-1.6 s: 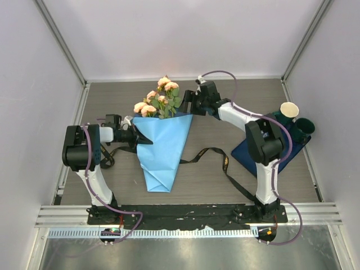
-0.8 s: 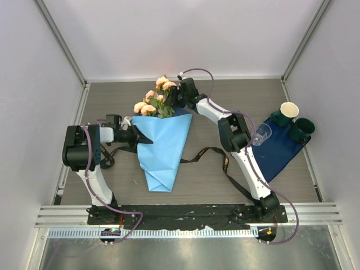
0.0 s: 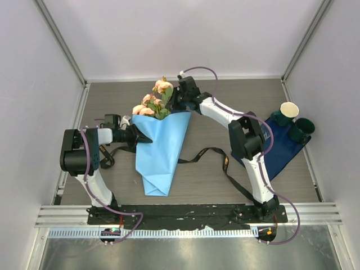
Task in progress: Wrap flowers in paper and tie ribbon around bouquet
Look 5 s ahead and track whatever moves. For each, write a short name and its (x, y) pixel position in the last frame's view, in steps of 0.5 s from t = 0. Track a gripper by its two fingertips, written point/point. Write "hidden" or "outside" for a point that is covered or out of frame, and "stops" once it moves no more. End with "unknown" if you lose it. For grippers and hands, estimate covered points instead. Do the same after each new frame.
rose bouquet in blue paper: (160, 137) (161, 139) (161, 142) (161, 142) (161, 142) (161, 142) (161, 142) (158, 143) (156, 143) (159, 142) (159, 142)
black ribbon with gold lettering: (183, 161) (183, 161) (183, 161) (183, 161) (166, 156) (143, 148) (137, 147) (134, 147) (132, 147) (136, 153) (140, 155)
robot's left gripper: (150, 144)/(152, 141) (149, 148)/(152, 144) (139, 144)/(147, 135) (111, 165)/(121, 148) (99, 181)/(103, 160) (94, 168)/(100, 149) (94, 158)/(102, 141) (99, 148)/(99, 148) (70, 138)/(70, 138) (86, 135)/(86, 134) (117, 140)/(117, 139)
robot's right gripper: (166, 108)/(166, 108) (166, 111)/(177, 112) (195, 125)/(209, 125) (222, 171)/(236, 172) (223, 167)/(223, 167) (147, 119)/(147, 119) (117, 125)/(117, 125) (115, 121)/(115, 121) (103, 130)/(103, 130) (123, 147)/(132, 148) (153, 145)/(162, 140)

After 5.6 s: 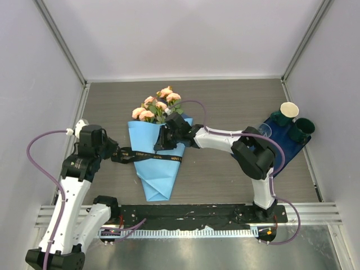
black ribbon with gold lettering: (141, 155) (143, 156) (145, 155) (147, 153) (146, 154) (147, 155) (148, 156) stops
robot's left gripper: (116, 143)/(117, 142) (114, 152)/(114, 152) (142, 138)/(143, 138) (161, 140)/(161, 140) (163, 146)/(163, 146) (168, 149)/(168, 149) (162, 154)/(167, 154) (149, 142)/(160, 141) (150, 151)/(162, 160) (149, 145)/(158, 154) (150, 149)/(160, 162)
robot's right gripper: (155, 149)/(156, 150) (105, 132)/(112, 132) (172, 144)/(180, 139) (170, 162)/(175, 153) (172, 154)/(172, 154) (170, 153)/(170, 153) (169, 151)/(169, 151) (168, 153)/(168, 153) (169, 155)/(169, 155) (170, 158)/(170, 158) (171, 151)/(171, 151)

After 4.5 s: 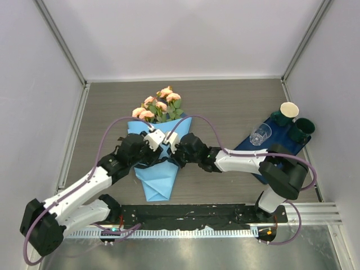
robot's left gripper: (149, 145)/(158, 154) (151, 149)/(161, 163) (154, 145)/(161, 159) (162, 152)/(162, 152) (163, 163)/(163, 163) (166, 165)/(166, 165) (166, 164)/(166, 165) (166, 165)/(166, 166) (166, 165)/(166, 166) (162, 158)/(166, 162) (120, 140)/(133, 135)
robot's right gripper: (169, 159)/(169, 159) (171, 151)/(171, 151) (171, 151)/(171, 151) (168, 151)/(168, 151) (171, 151)/(176, 148) (179, 161)/(183, 159) (174, 170)/(178, 168) (171, 163)/(174, 161) (168, 165)/(169, 164) (170, 165)/(170, 165) (171, 164)/(171, 164)

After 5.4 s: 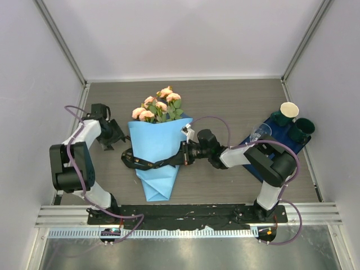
black ribbon with gold lettering: (150, 160) (150, 160) (148, 158) (146, 157) (145, 155) (148, 152) (143, 158) (144, 159) (144, 160) (143, 152) (147, 147)
robot's left gripper: (113, 148)/(124, 141) (119, 145)/(126, 133) (128, 142)/(130, 135) (116, 141)/(116, 141) (83, 130)/(84, 129) (81, 130)/(81, 130) (103, 122)/(103, 122) (107, 123)/(108, 123) (98, 126)/(98, 126) (95, 126)/(95, 126) (99, 112)/(100, 112)
robot's right gripper: (170, 164)/(170, 164) (170, 166)/(170, 166) (171, 165)/(171, 165) (174, 163)/(174, 163) (185, 161)/(185, 161) (190, 148)/(190, 148) (173, 163)/(173, 163) (178, 172)/(179, 172) (186, 172)/(186, 172) (172, 150)/(172, 150) (170, 133)/(170, 133)

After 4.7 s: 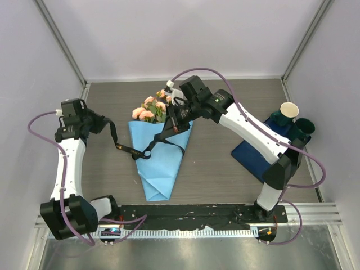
black ribbon with gold lettering: (143, 146) (150, 147) (157, 154) (154, 152) (156, 149) (158, 149) (160, 149) (161, 150) (159, 153) (157, 156) (156, 156)
robot's left gripper: (108, 119)/(108, 119) (81, 124)/(81, 124) (62, 150)/(62, 150) (46, 150)/(46, 149) (55, 149)/(55, 149) (61, 125)/(61, 124) (54, 140)/(54, 140) (67, 160)/(68, 159) (89, 159)/(100, 141) (139, 141)/(145, 135) (161, 135)/(161, 134)
robot's right gripper: (162, 137)/(162, 137) (202, 140)/(202, 140) (235, 153)/(235, 153) (220, 128)/(220, 128) (206, 121)/(206, 121) (163, 105)/(163, 105) (227, 109)/(227, 109) (244, 150)/(244, 150) (229, 153)/(238, 153) (184, 158)/(195, 155) (181, 169)/(189, 160)

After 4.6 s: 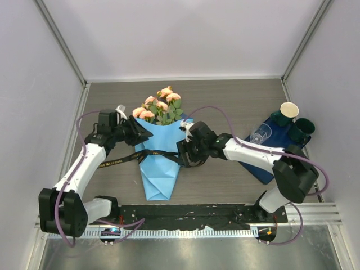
rose bouquet in blue paper: (161, 142) (161, 142) (161, 142) (161, 142) (161, 142) (161, 142) (161, 142) (161, 142) (162, 140) (165, 139) (170, 141)
black ribbon with gold lettering: (156, 156) (156, 156) (156, 156) (157, 159) (158, 161) (158, 161) (157, 161) (158, 160) (168, 159) (171, 160) (175, 162)
robot's left gripper: (148, 137)/(152, 134) (159, 138)/(160, 138) (157, 142)/(157, 142) (148, 150)/(148, 150) (129, 145)/(143, 136) (126, 170)/(125, 151) (132, 166)/(128, 152) (126, 157)/(126, 156) (98, 170)/(98, 170) (92, 175)/(92, 175) (88, 174)/(88, 174)
robot's right gripper: (179, 163)/(190, 158) (181, 168)/(189, 158) (184, 158)/(185, 157) (189, 165)/(189, 165) (185, 163)/(185, 163) (184, 163)/(184, 163) (184, 163)/(184, 163) (186, 161)/(186, 161) (210, 156)/(210, 156) (232, 145)/(232, 145) (240, 154)/(240, 154)

